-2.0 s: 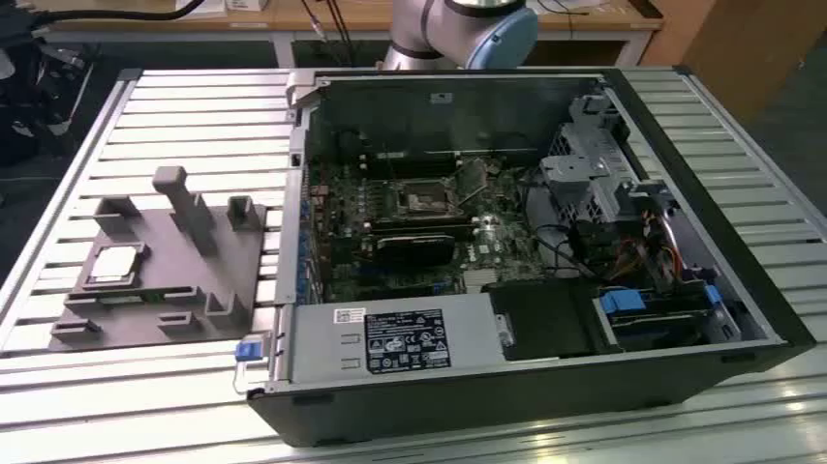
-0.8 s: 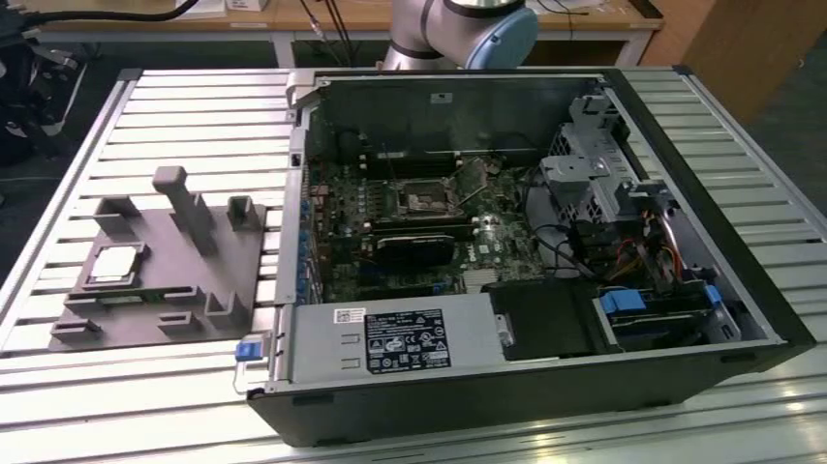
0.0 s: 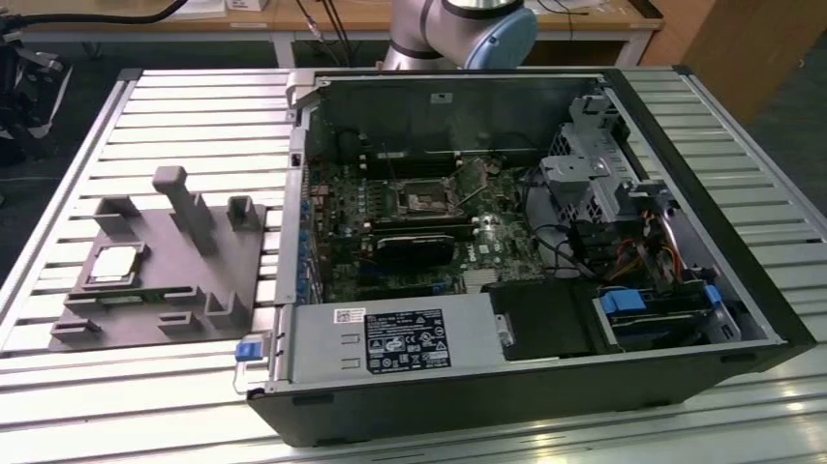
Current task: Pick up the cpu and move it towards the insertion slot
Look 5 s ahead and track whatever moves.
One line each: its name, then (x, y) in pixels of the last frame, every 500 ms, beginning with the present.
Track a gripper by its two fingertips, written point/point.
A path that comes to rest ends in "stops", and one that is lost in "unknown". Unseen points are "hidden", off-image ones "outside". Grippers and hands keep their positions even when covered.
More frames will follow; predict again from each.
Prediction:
gripper: (49, 156)/(48, 156) (49, 158)/(48, 158) (50, 161)/(50, 161) (57, 167)/(52, 167) (72, 173)/(47, 174) (87, 177)/(40, 180) (100, 181)/(32, 184) (106, 185)/(31, 189) (107, 191)/(33, 195) (108, 197)/(35, 201) (110, 203)/(38, 207)

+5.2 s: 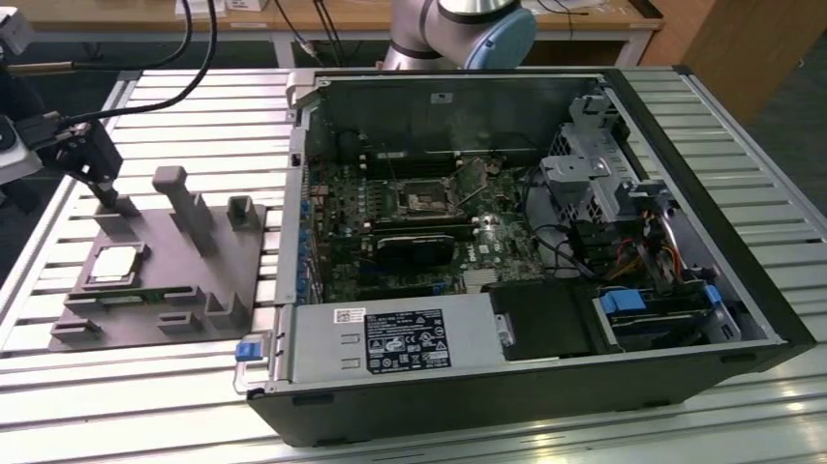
gripper: (111, 206)/(39, 210) (114, 211)/(43, 215) (116, 215)/(47, 219) (119, 219)/(51, 223) (122, 223)/(54, 227) (124, 225)/(57, 230) (126, 228)/(59, 232) (128, 231)/(62, 235) (130, 234)/(65, 238) (133, 237)/(68, 241) (136, 241)/(72, 245)

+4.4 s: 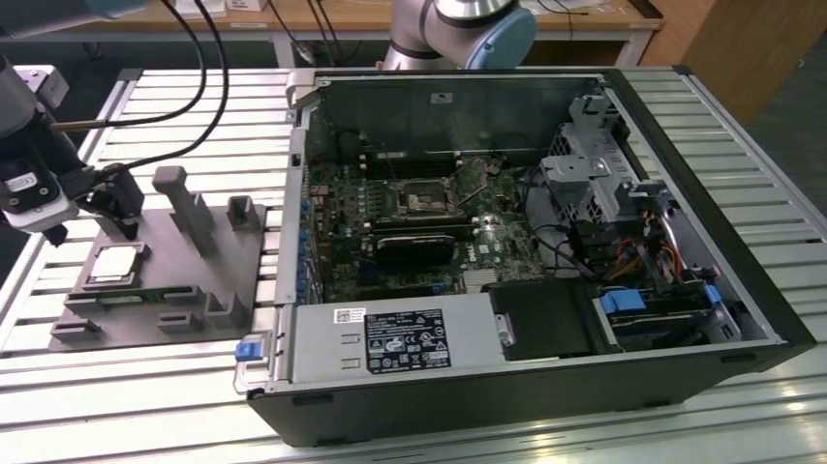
gripper: (132, 236)/(68, 241) (135, 240)/(71, 244) (139, 245)/(76, 249) (142, 249)/(80, 253) (143, 250)/(81, 254) (144, 252)/(82, 256) (145, 253)/(83, 257) (144, 256)/(83, 260) (146, 259)/(86, 263) (147, 262)/(88, 267) (145, 264)/(92, 268)

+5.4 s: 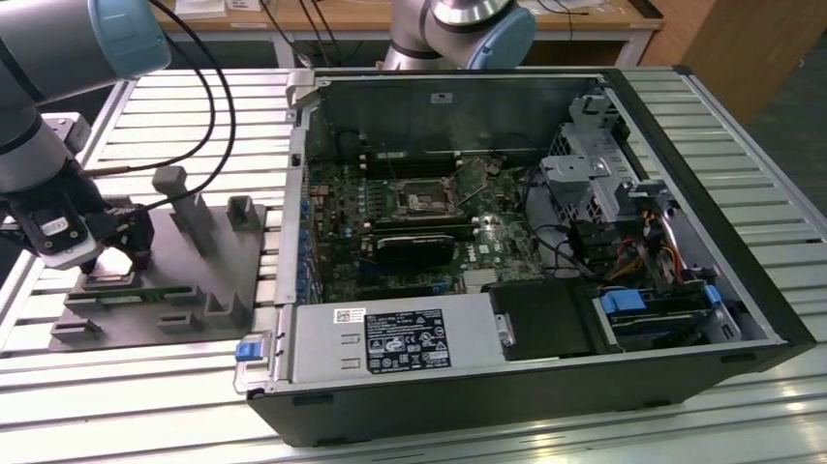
silver square CPU: (114, 263) (112, 262) (109, 259) (107, 256) (106, 255) (103, 253) (102, 252) (101, 250) stops
gripper: (143, 265)/(96, 269) (140, 266)/(100, 269) (137, 264)/(99, 267) (134, 261)/(96, 264) (134, 261)/(95, 263) (132, 259)/(93, 261) (131, 257)/(92, 259) (130, 256)/(90, 258) stops

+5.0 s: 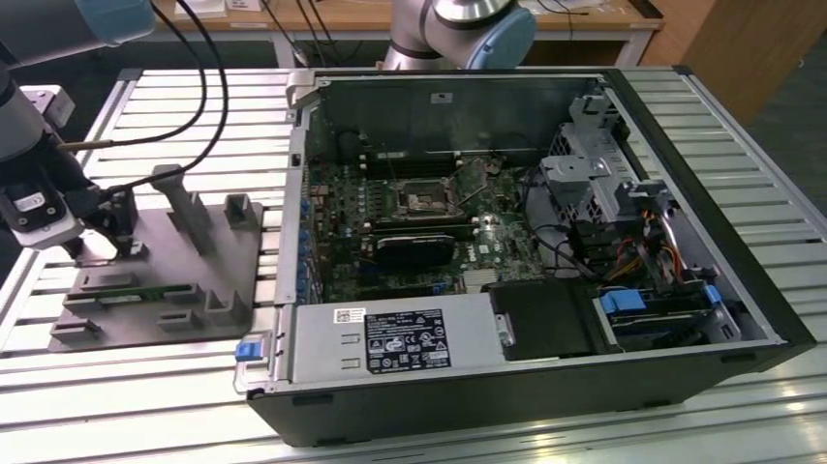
silver square CPU: (97, 245) (95, 243) (94, 242) (93, 241) (92, 240) (92, 240) (90, 238) (89, 237) (88, 236) stops

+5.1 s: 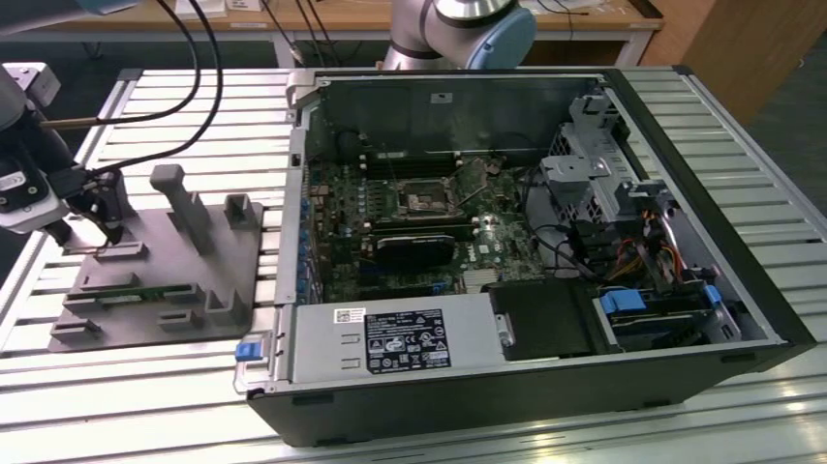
silver square CPU: (84, 232) (83, 231) (83, 230) (82, 229) (81, 227) (79, 226) (78, 225) (76, 221) (74, 219) stops
gripper: (116, 239)/(75, 242) (116, 238)/(74, 241) (115, 237)/(73, 239) (114, 236)/(72, 238) (113, 235)/(71, 237) (112, 234)/(70, 236) (111, 232)/(68, 234) (109, 229)/(66, 232) (107, 227)/(64, 229) stops

